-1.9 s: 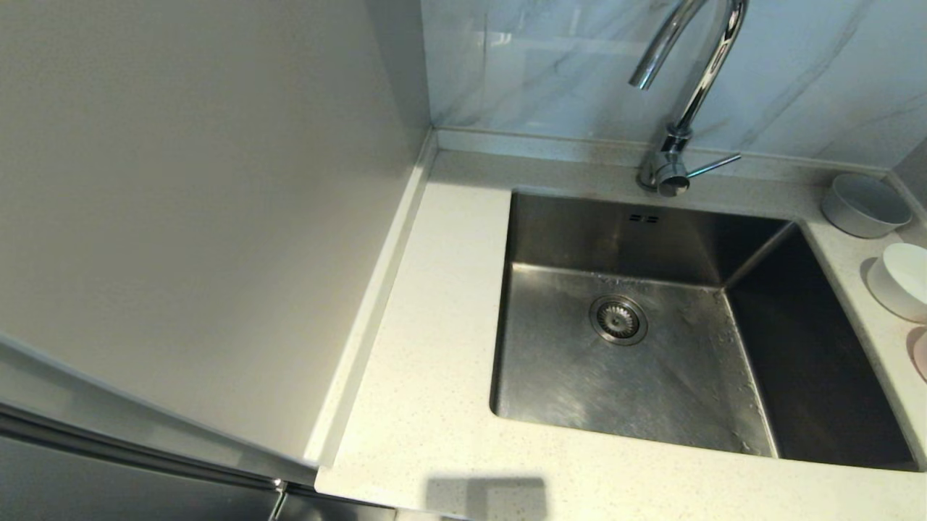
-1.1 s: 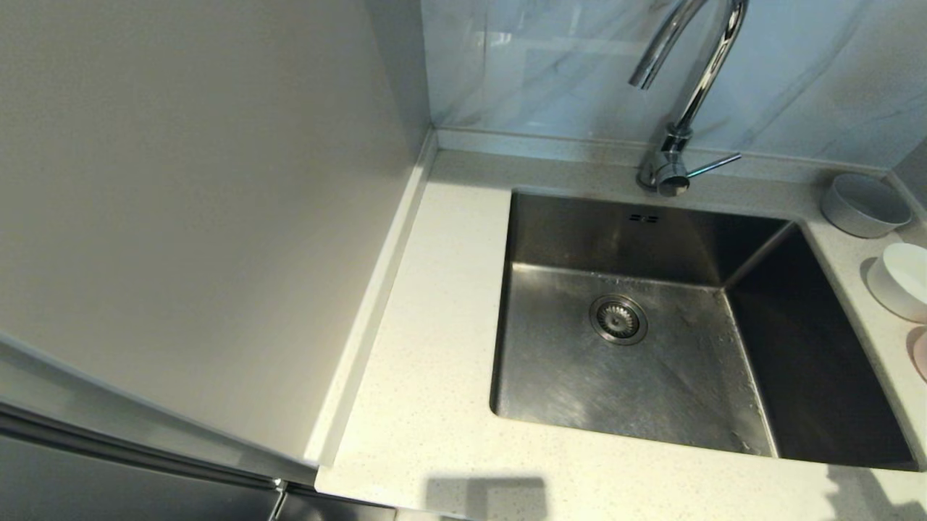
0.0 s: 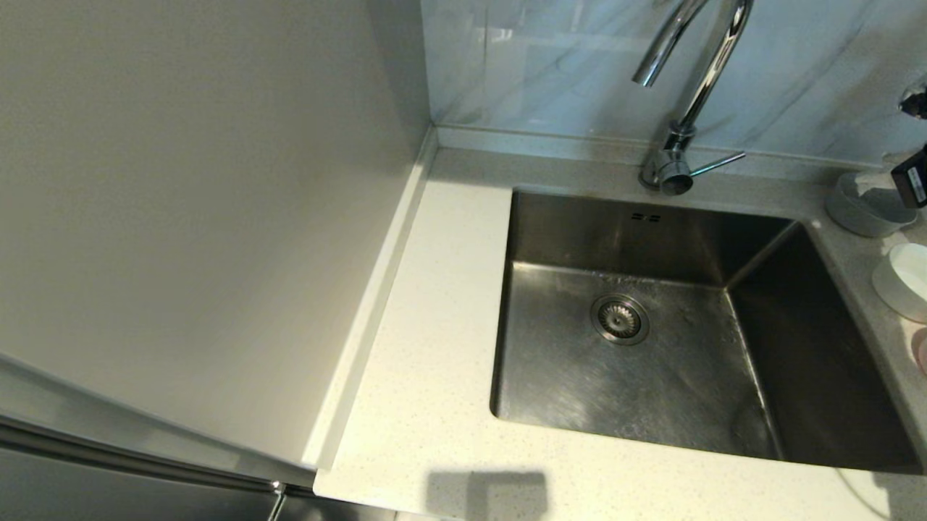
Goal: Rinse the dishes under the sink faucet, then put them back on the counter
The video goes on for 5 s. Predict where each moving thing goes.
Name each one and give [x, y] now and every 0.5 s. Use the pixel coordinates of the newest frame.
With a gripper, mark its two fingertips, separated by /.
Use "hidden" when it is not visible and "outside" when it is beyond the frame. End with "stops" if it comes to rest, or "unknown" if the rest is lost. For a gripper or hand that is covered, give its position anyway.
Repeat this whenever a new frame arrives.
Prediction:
gray bowl: [868, 205] [868, 205] [868, 205] [872, 207] [868, 192] [839, 197] [800, 239] [763, 274] [732, 291] [715, 300] [714, 301]
robot's right gripper: [861, 182]/[882, 169] [838, 217]/[886, 195] [829, 231]/[885, 208] [839, 231]/[867, 220] [839, 201]/[840, 200] [814, 189]/[815, 189] [780, 252]/[781, 252] [744, 291]/[745, 291] [709, 305]/[710, 304] [692, 320]/[693, 319] [683, 315]/[704, 299]

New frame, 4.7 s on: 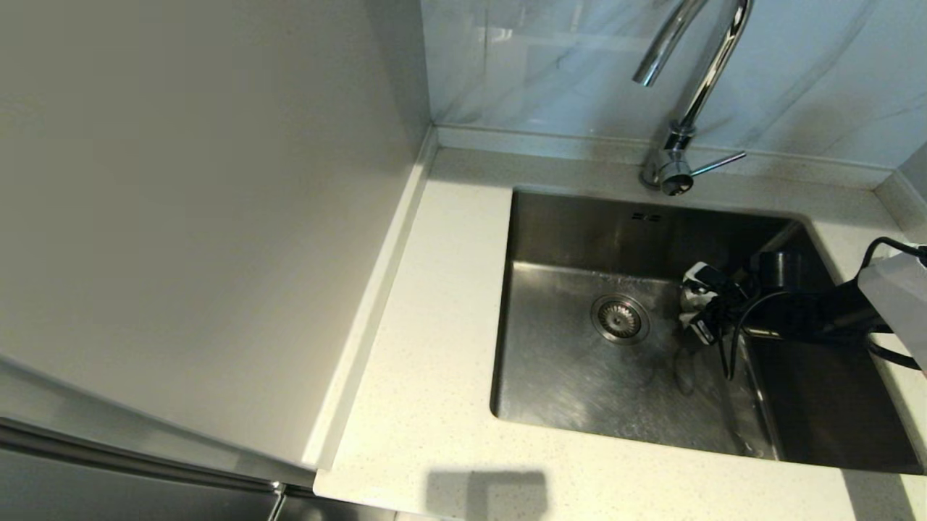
white bowl: [913, 282] [913, 282] [913, 282] [913, 282] [913, 282] [913, 282] [913, 282] [913, 282] [917, 282] [923, 279] [921, 259]
robot's right gripper: [686, 320]/[695, 313] [691, 299]/[720, 279] [783, 242]/[838, 224] [887, 260]/outside [902, 296]/outside [886, 308]/outside [868, 299]/outside [863, 294]/outside [866, 294]/outside [892, 284]/[894, 283] [889, 279]/[890, 278]

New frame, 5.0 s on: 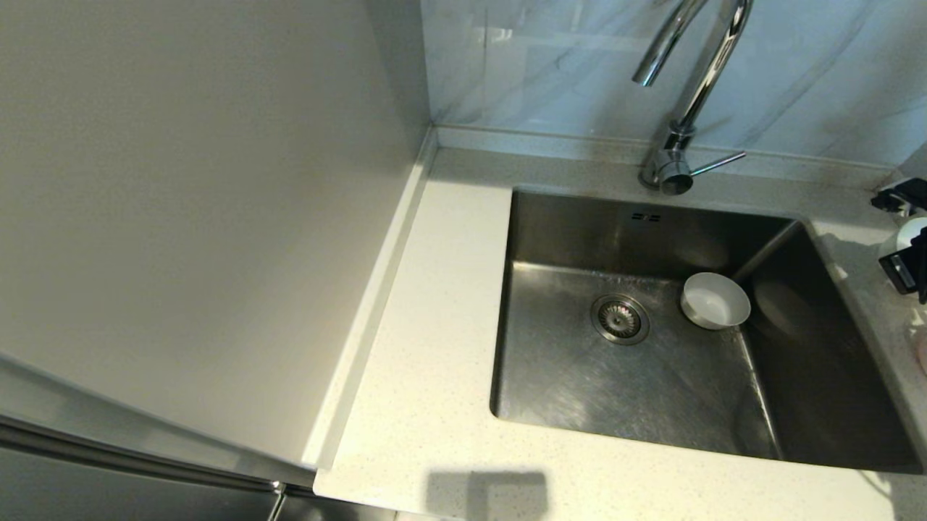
white bowl: [921, 259] [834, 264] [767, 293] [708, 332] [681, 350] stops
robot's right gripper: [889, 279]/[890, 278] [816, 274]/[818, 274] [723, 332]/[724, 331] [680, 365]/[681, 364] [660, 377]/[661, 376] [657, 379]/[667, 369] [663, 356]/[695, 330] [804, 305]/[866, 273] [915, 352]/outside [920, 358]/outside [918, 367]/outside

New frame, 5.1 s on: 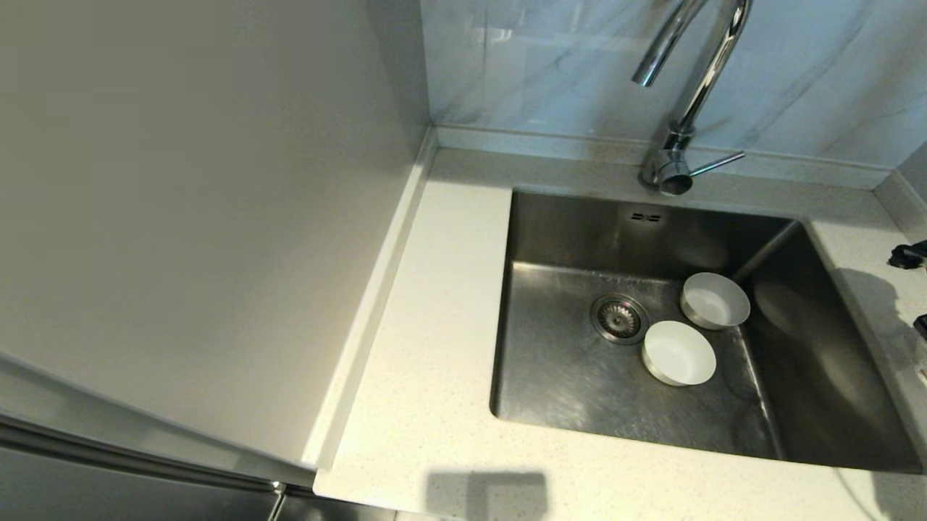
pink bowl: hidden hidden hidden hidden [838, 323] [704, 309] [642, 316] [618, 337] [610, 347] stops
robot's right gripper: [925, 366]/outside outside outside [926, 362]/outside [814, 346]/[816, 346] [680, 331]/[681, 330] [621, 339]/[622, 339] [599, 363]/[600, 362] [583, 377]/[604, 356] [609, 331]/[648, 302] [724, 306]/[784, 277]

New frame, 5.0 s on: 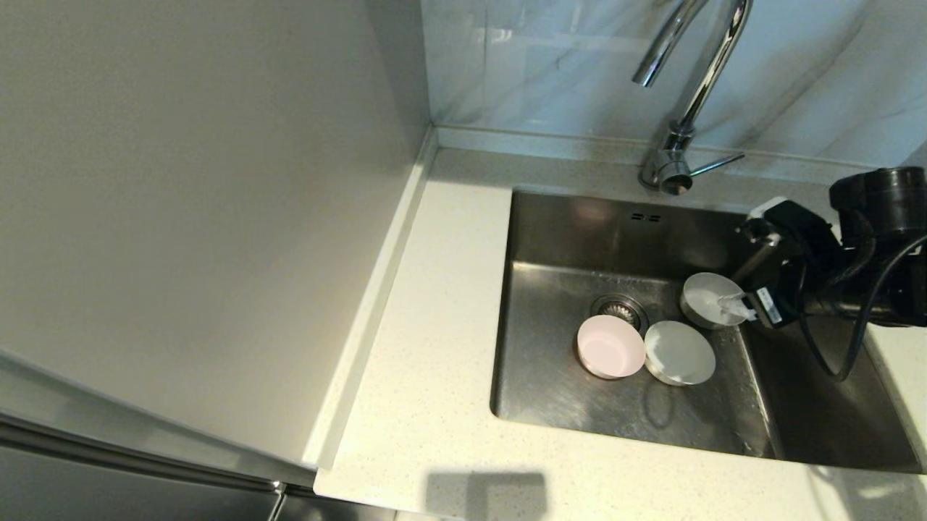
robot's right gripper: [724, 306]/[784, 277] [776, 247]/[828, 230] [820, 206]/[821, 206] [816, 121]/[818, 121] [755, 122]/[757, 122] [728, 116]/[730, 116] [719, 138]/[720, 138] [733, 161]/[734, 161] [749, 174]/[750, 173] [804, 129]/[806, 129] [872, 238]/[875, 238]

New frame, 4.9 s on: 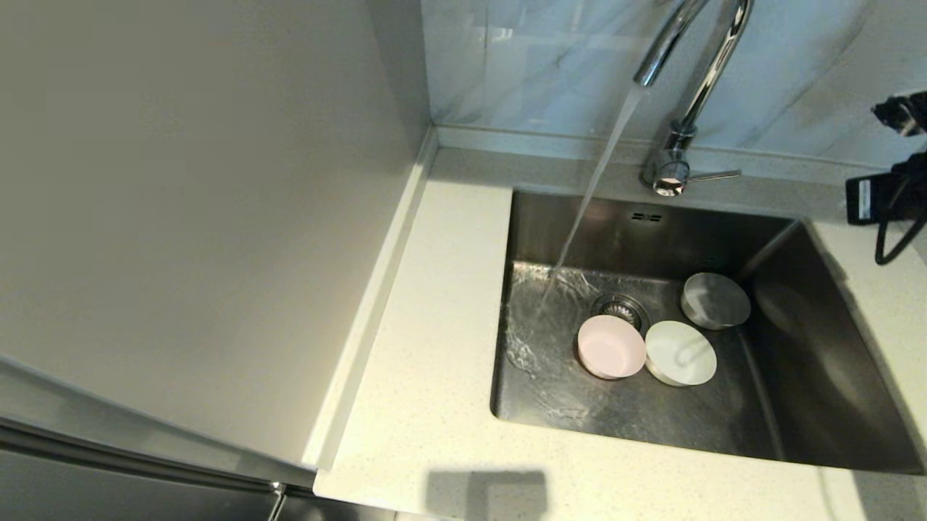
robot's right gripper: [852, 198]/[854, 198] outside outside outside outside stops

